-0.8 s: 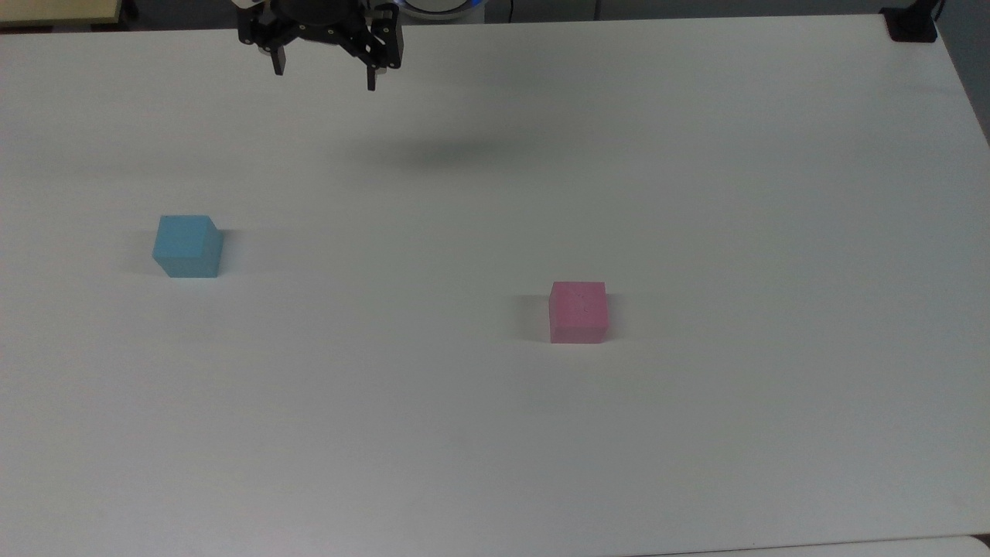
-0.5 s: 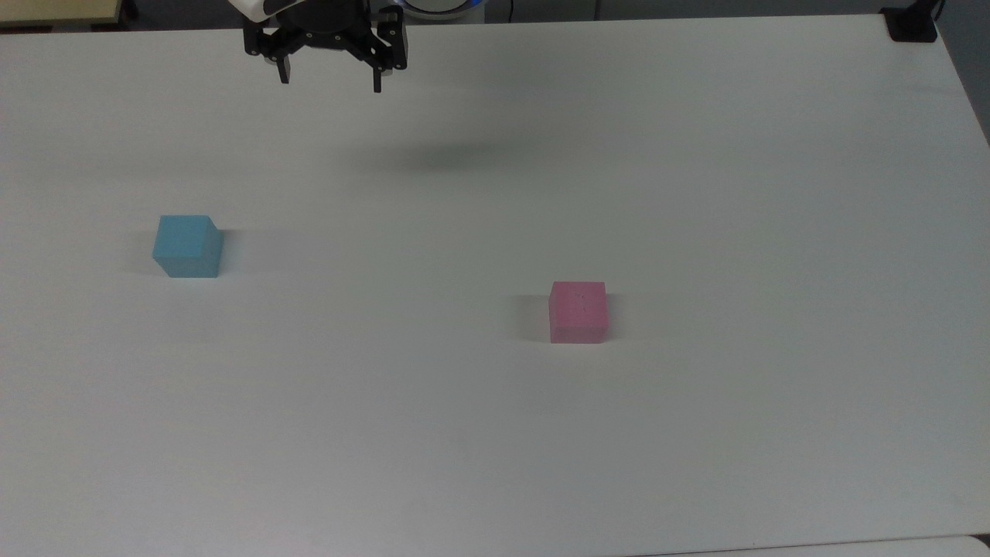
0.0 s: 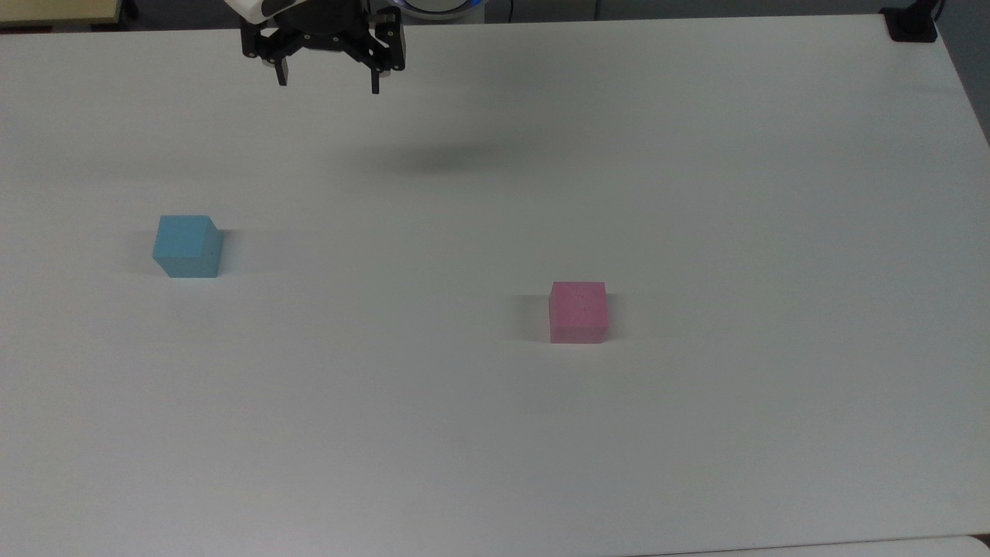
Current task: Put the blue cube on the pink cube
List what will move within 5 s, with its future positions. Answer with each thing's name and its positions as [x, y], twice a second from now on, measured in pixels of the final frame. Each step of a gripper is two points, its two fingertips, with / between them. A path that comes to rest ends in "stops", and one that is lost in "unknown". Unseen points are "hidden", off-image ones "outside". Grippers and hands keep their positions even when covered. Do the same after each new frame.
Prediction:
blue cube: [187, 246] [187, 246] [187, 246] [180, 249] [206, 248] [375, 240] [499, 259] [566, 279] [577, 290] stops
black robot gripper: [282, 85]/[374, 93] [221, 192]/[307, 200] [150, 221]/[230, 231] [148, 238]/[218, 248] [177, 248]/[238, 258] [342, 240]/[407, 247] [468, 263]/[531, 262] [535, 286]/[596, 279] [543, 297]/[607, 291] [539, 295]/[614, 297] [410, 170]/[501, 184]

